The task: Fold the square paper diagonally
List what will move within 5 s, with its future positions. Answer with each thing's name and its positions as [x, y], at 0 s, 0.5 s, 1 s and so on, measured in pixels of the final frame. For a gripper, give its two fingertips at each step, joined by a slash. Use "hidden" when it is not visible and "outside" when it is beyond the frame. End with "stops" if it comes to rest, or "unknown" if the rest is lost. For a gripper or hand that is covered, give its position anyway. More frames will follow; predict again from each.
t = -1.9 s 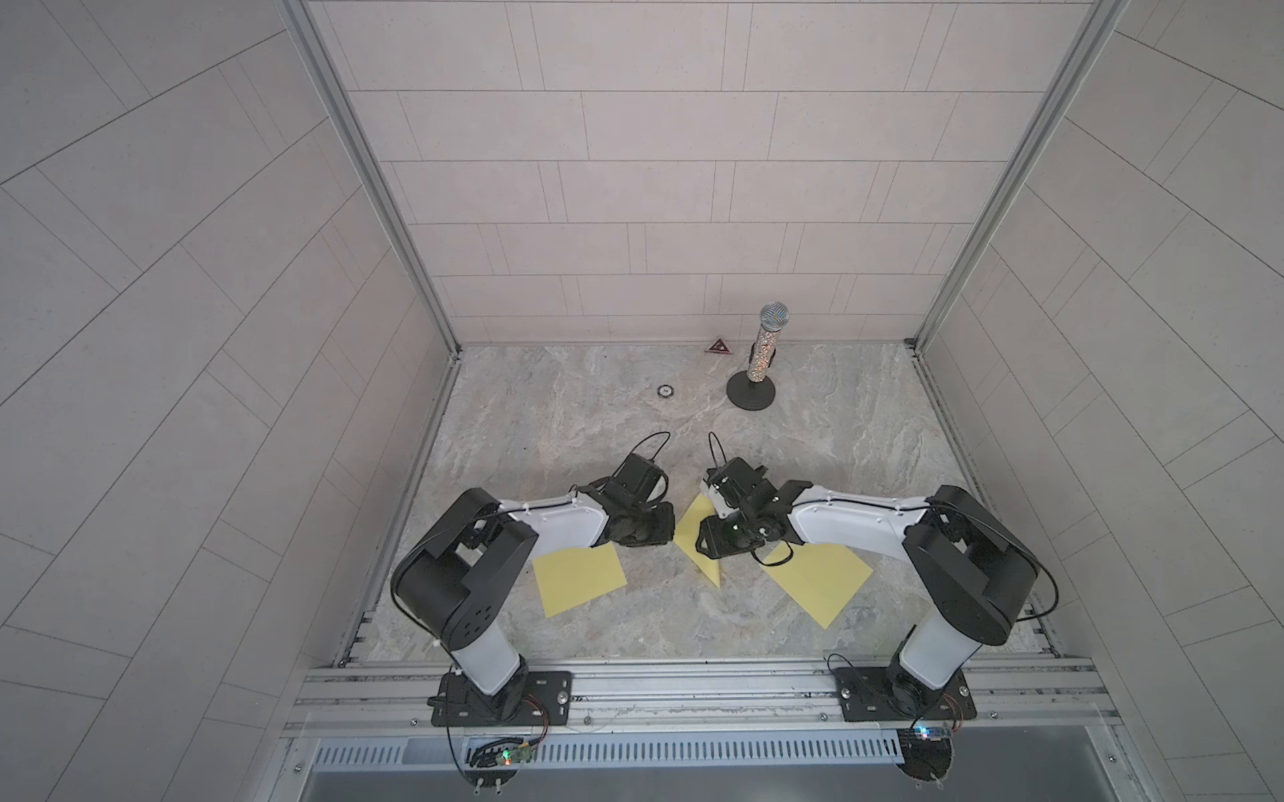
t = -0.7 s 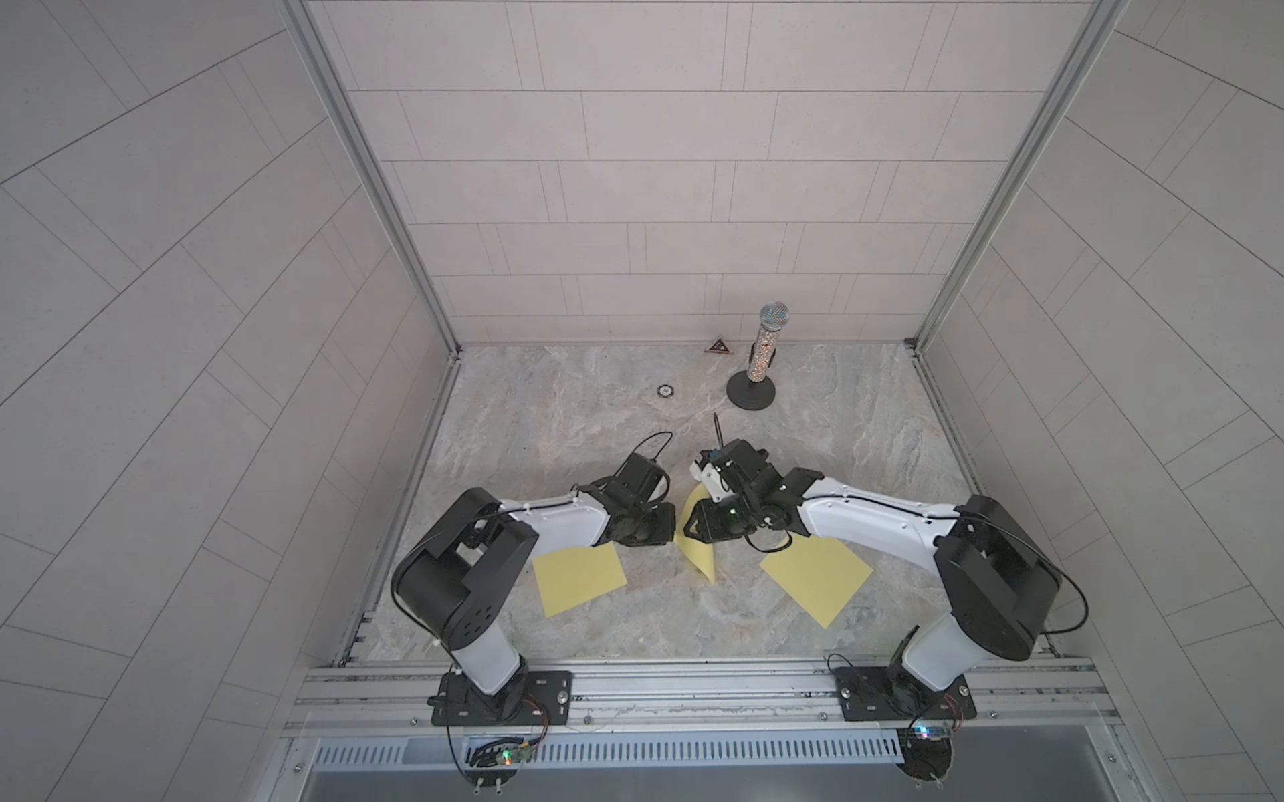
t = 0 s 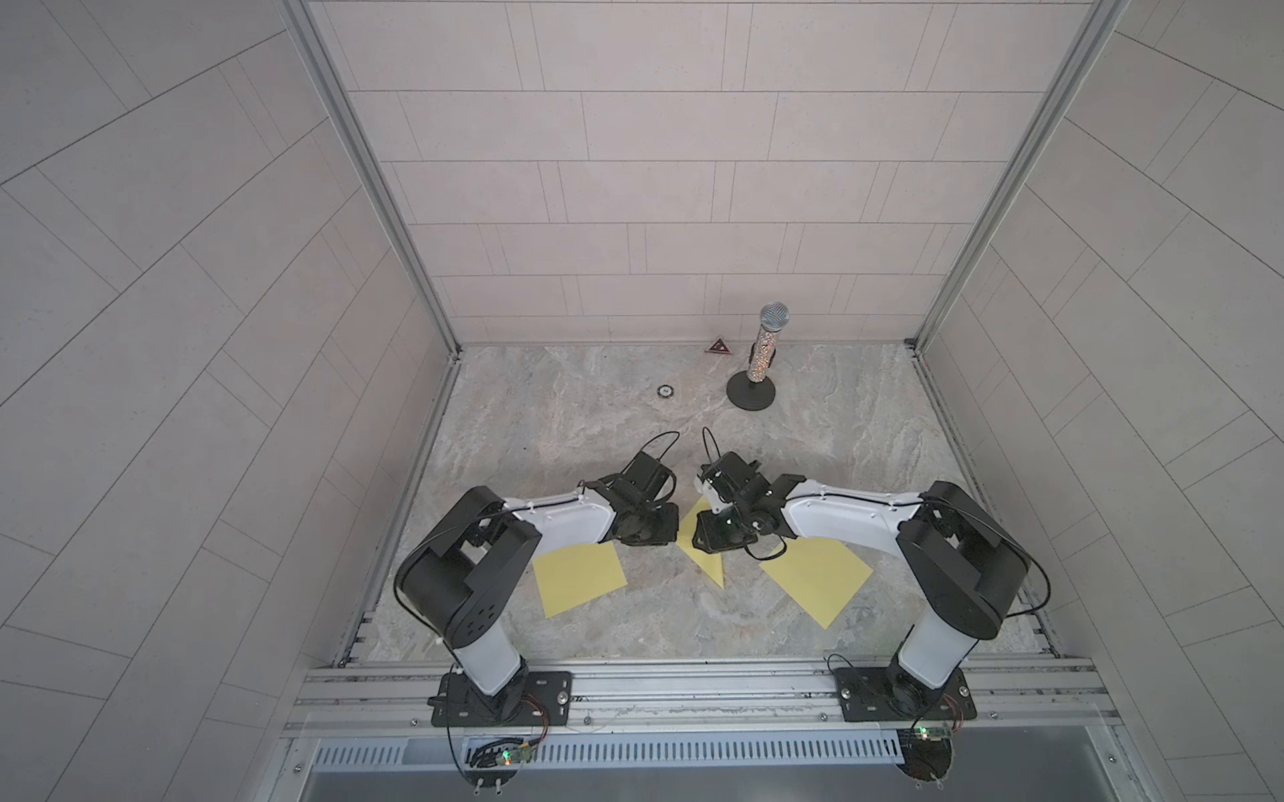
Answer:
right gripper: [692, 539]/[694, 545] [698, 543]/[700, 549] [709, 545]/[711, 551] [717, 545]/[719, 551] [712, 558]/[714, 564] [717, 566]/[720, 572] [723, 561]/[725, 567] [721, 566]/[723, 572] [716, 574]/[720, 580] stops

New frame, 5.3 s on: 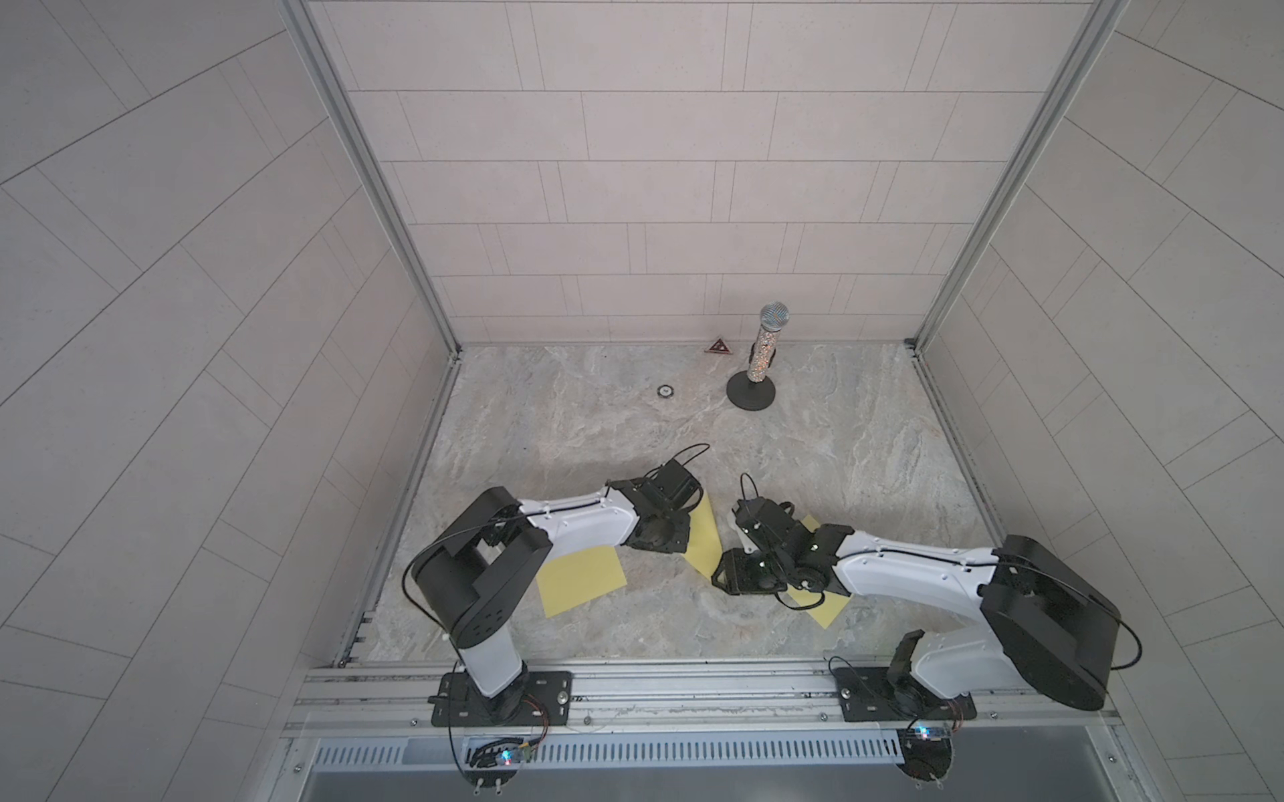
right gripper: [712, 577]/[714, 583] [716, 577]/[719, 585] [739, 581]/[743, 589] [707, 567]/[711, 575] [713, 574]/[716, 581] [718, 567]/[720, 573] [714, 547]/[716, 552] [710, 527]/[712, 531] [706, 536]/[708, 541] [706, 539]/[708, 545] [720, 533]/[722, 539]

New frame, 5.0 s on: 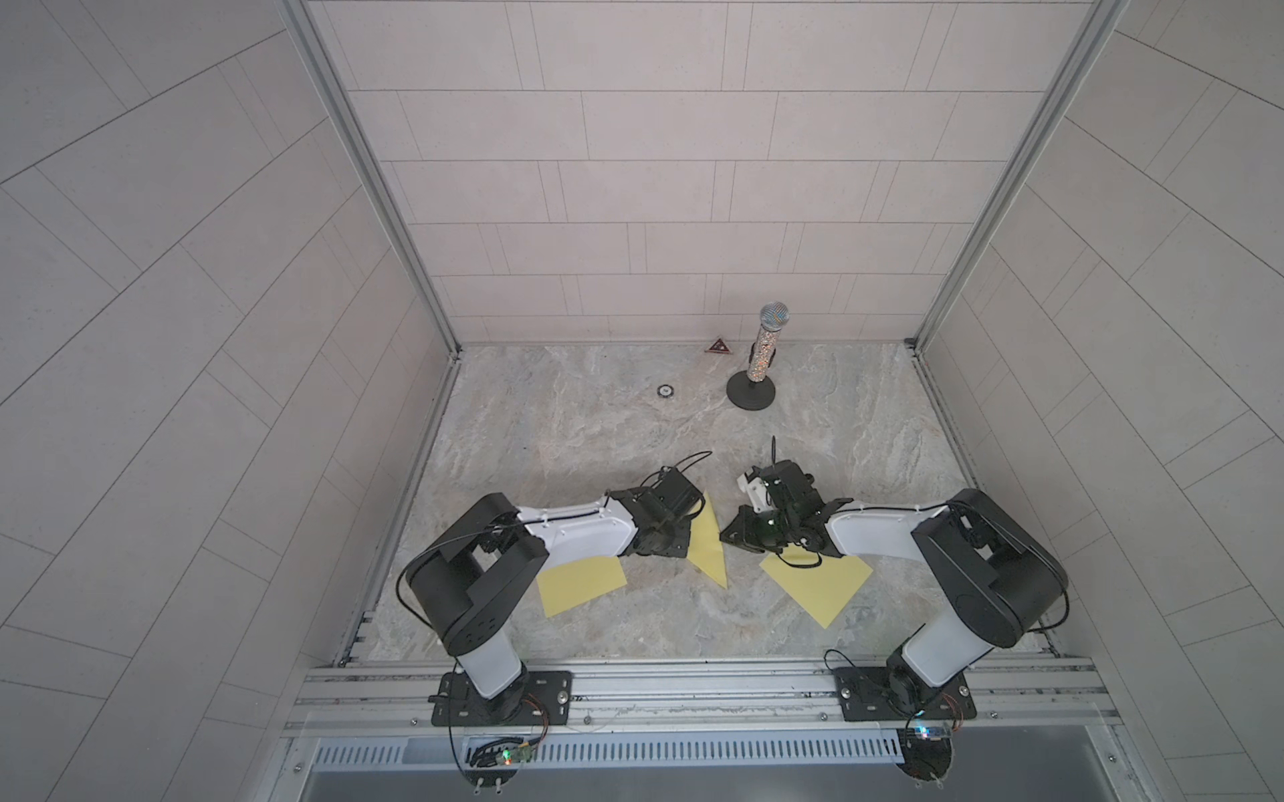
right gripper: [720, 533]/[722, 539] [706, 513]/[708, 519] [706, 519]/[708, 525] [702, 508]/[704, 514] [705, 501]/[707, 507] [721, 491]/[723, 495] [713, 518]/[715, 522] [692, 517]/[694, 523] [698, 495]/[702, 505] [694, 487]/[700, 499] [702, 509]/[705, 517]

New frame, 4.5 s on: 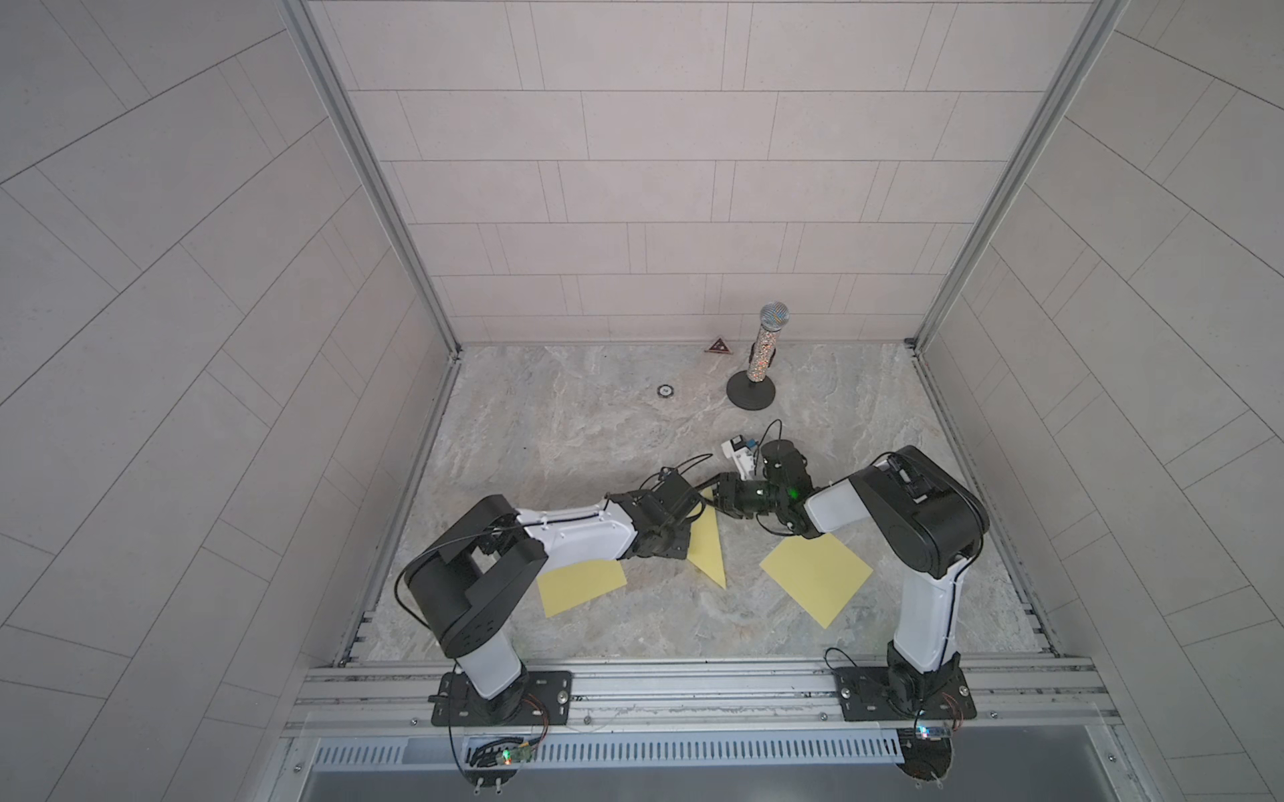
right gripper: [694, 487]/[700, 499] [702, 509]/[705, 517] [705, 534]/[706, 539] [707, 555]/[707, 559] [710, 569]/[710, 573] [710, 579]/[710, 583] [707, 585]/[707, 589] [699, 584]/[700, 589] [691, 574]/[693, 580] [694, 545]/[696, 551] [697, 520]/[699, 526]

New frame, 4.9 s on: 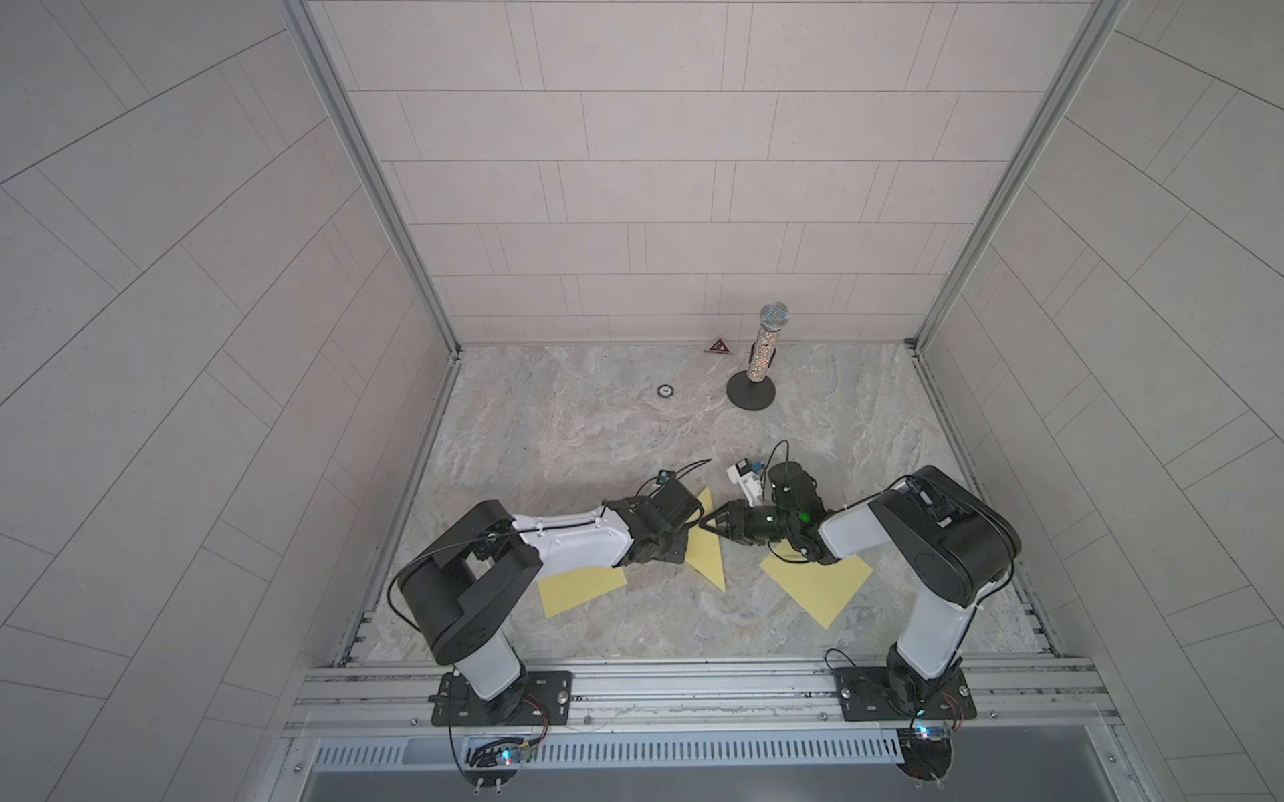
yellow square paper: [702, 543] [702, 542] [702, 542] [737, 509] [780, 463] [786, 455] stops
yellow square paper: [816, 569] [816, 569] [816, 569] [816, 569] [816, 569] [816, 569] [816, 569] [811, 568] [783, 559] [742, 563] [738, 565]
left gripper: [684, 551]/[680, 559] [682, 553]/[678, 561] [680, 555]/[677, 563] [676, 536]/[670, 557] [676, 517]/[668, 549] [668, 520]/[663, 552] [662, 524]/[658, 556] [661, 536]/[655, 566] [657, 542]/[651, 571] [652, 545]/[648, 573] [680, 547]/[676, 571]
right gripper: [696, 521]/[698, 527] [700, 515]/[702, 520] [703, 509]/[705, 513] [748, 483]/[750, 489] [805, 447]/[805, 455] [816, 444]/[815, 452] [827, 450]/[824, 459] [827, 494]/[821, 507] [786, 529]/[782, 543] [740, 561]/[736, 575] [789, 535]/[796, 567]

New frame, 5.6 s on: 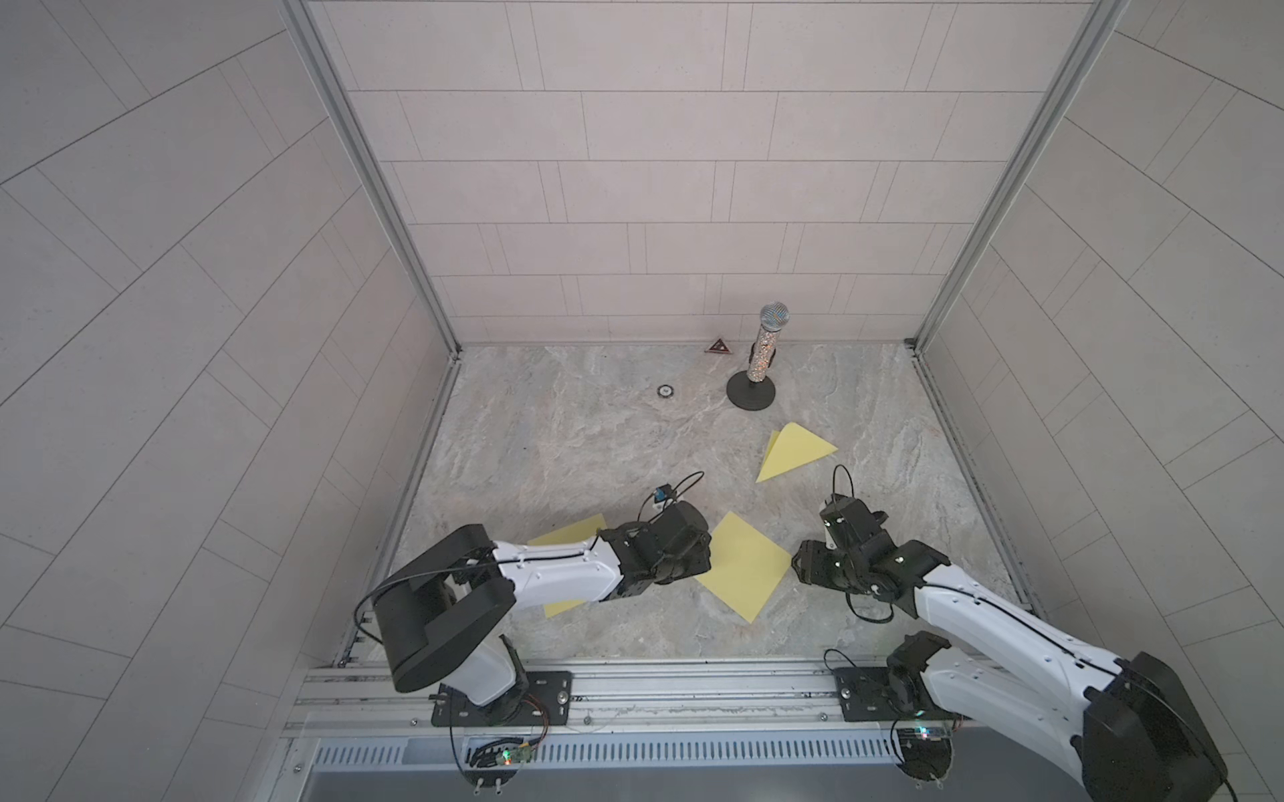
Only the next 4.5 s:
right gripper: [796, 555]/[792, 567] [790, 553]/[789, 563] [784, 551]/[784, 559] [776, 547]/[776, 555] [752, 545]/[752, 551] [741, 555]/[743, 561] [736, 552]/[736, 558] [738, 552]/[738, 559] [746, 548]/[746, 554] [754, 549]/[754, 555]

